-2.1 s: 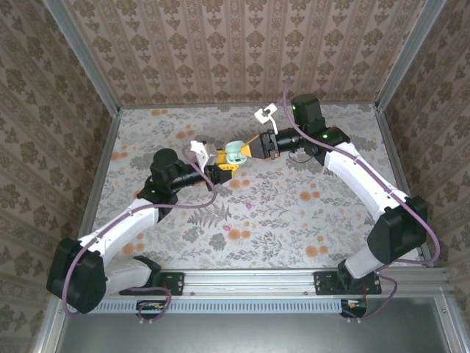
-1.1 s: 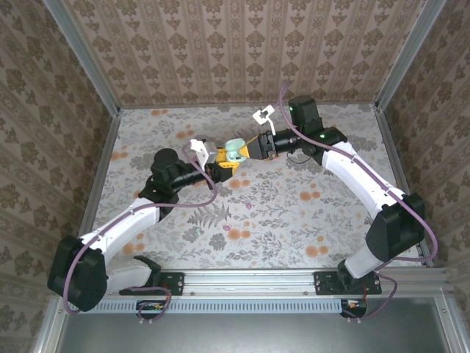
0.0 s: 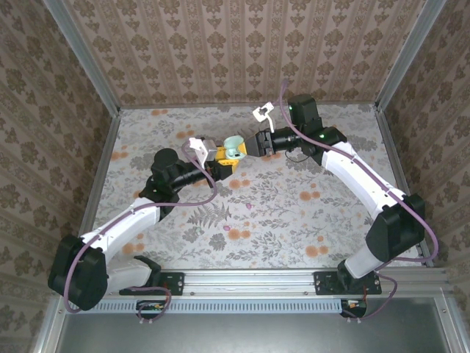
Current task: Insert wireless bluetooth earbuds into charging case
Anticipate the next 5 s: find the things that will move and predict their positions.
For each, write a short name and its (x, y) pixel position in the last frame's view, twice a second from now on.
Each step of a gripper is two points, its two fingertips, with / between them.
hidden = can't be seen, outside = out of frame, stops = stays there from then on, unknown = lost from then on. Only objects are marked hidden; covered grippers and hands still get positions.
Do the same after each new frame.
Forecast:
mint green charging case: (234, 148) (234, 147) (220, 140) (195, 132) (175, 130) (166, 132) (164, 133) (164, 134) (166, 135) (168, 136) (171, 137)
mint green earbud: (233, 152) (231, 152) (218, 145) (194, 137) (174, 135) (166, 137) (164, 138) (164, 139) (166, 140) (168, 141) (170, 142)
robot's left gripper: (234, 152)/(238, 159) (234, 150)/(238, 157) (221, 144)/(226, 150) (193, 134)/(200, 137) (174, 135)/(181, 137) (166, 138)/(174, 139) (164, 140)/(172, 142) (164, 140)/(172, 142) (166, 141)/(174, 142) (175, 143)/(182, 145) (175, 143)/(183, 145)
robot's right gripper: (239, 147)/(241, 145) (241, 143)/(245, 141) (250, 145)/(256, 144) (226, 196)/(232, 195) (200, 225)/(210, 220) (194, 234)/(204, 227) (195, 234)/(203, 227) (196, 232)/(202, 227) (205, 223)/(209, 219) (235, 198)/(239, 194) (235, 195)/(243, 186)

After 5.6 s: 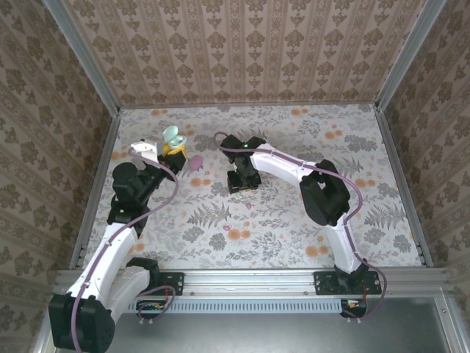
mint green charging case: (174, 138) (174, 138) (175, 138) (175, 139) (176, 139) (177, 140) (202, 142) (228, 145) (240, 146) stops
mint green earbud: (173, 143) (174, 143) (174, 143) (175, 144) (175, 144) (176, 145) (201, 147) (225, 149) (237, 150) stops
mint green earbud: hidden hidden (240, 196) (240, 197) (240, 197) (240, 197) (240, 174) (240, 151) (237, 144) hidden hidden
robot's left gripper: (175, 143)/(182, 145) (175, 144)/(182, 146) (175, 144)/(182, 146) (176, 144)/(184, 147) (177, 145)/(184, 147) (177, 145)/(185, 147) (201, 149)/(207, 153) (231, 148)/(236, 154) (239, 149)/(243, 156) stops
robot's right gripper: (235, 191)/(245, 189) (233, 194)/(242, 192) (236, 195)/(242, 193) (232, 196)/(239, 193) (234, 196)/(240, 194) (235, 196)/(239, 194) (248, 160)/(252, 160) (245, 140)/(248, 141) (236, 144)/(239, 145) stops

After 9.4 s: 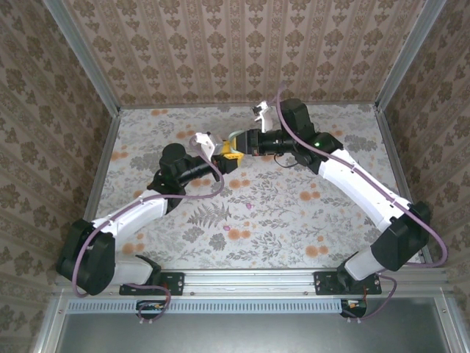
mint green charging case: (239, 143) (244, 146) (247, 147) (250, 148) (253, 146) (254, 146) (255, 146) (254, 145) (254, 144) (256, 144) (264, 151)
robot's left gripper: (238, 146)/(242, 152) (242, 147)/(246, 154) (247, 150)/(251, 158) (250, 152)/(253, 159) (253, 148)/(256, 156) (254, 148)/(257, 156) (254, 147)/(257, 154) (255, 143)/(258, 150) (255, 142)/(259, 149) (255, 142)/(259, 151) (244, 140)/(255, 158)
robot's right gripper: (231, 143)/(235, 143) (261, 140)/(270, 142) (281, 132)/(288, 138) (274, 128)/(280, 135) (261, 127)/(267, 135) (255, 128)/(262, 136) (253, 134)/(260, 141) (253, 142)/(258, 149) (255, 139)/(258, 146) (257, 141)/(259, 145) (266, 140)/(268, 144)

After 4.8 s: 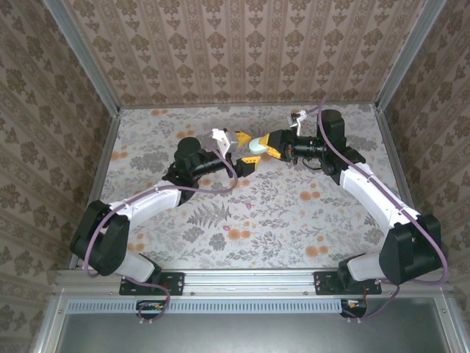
mint green charging case: (258, 146) (271, 158) (270, 171) (270, 168) stops
robot's left gripper: (251, 138)/(261, 156) (228, 138)/(243, 156) (204, 143)/(224, 159) (202, 147)/(222, 161) (204, 146)/(224, 160) (204, 146)/(224, 160) (182, 149)/(202, 150) (184, 158)/(203, 162) (187, 163)/(202, 170) (188, 163)/(199, 169) (193, 163)/(199, 166)
robot's right gripper: (261, 142)/(263, 146) (273, 154)/(276, 158) (270, 166)/(273, 170) (268, 161)/(271, 165) (269, 161)/(274, 167) (274, 162)/(282, 169) (272, 157)/(282, 162) (272, 153)/(284, 157) (278, 158)/(290, 162) (280, 157)/(292, 161) (281, 158)/(293, 162)

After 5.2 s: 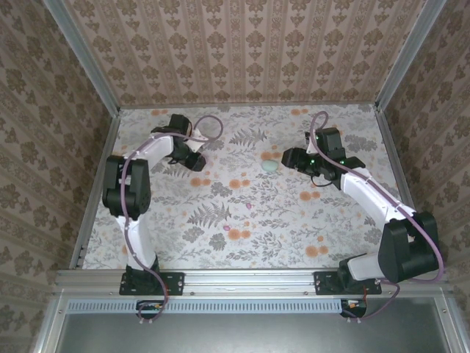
pink charging case: (199, 161) (227, 157) (244, 169) (247, 169) (247, 170) (247, 171) (248, 167) (250, 152) (252, 132) (243, 137) (242, 138)
robot's left gripper: (196, 163)/(202, 166) (225, 159)/(229, 166) (242, 167)/(244, 175) (244, 167)/(245, 176) (242, 167)/(244, 176) (243, 168)/(244, 176) (241, 162)/(246, 177) (223, 139)/(232, 157) (231, 133)/(239, 152) (240, 136)/(246, 156) (242, 136)/(246, 151)
robot's right gripper: (283, 158)/(295, 162) (279, 153)/(288, 158) (266, 155)/(273, 160) (248, 163)/(255, 168) (247, 165)/(252, 168) (247, 166)/(252, 169) (248, 165)/(251, 167) (257, 142)/(259, 145) (256, 130)/(256, 134) (248, 133)/(248, 137) (247, 134)/(246, 139)

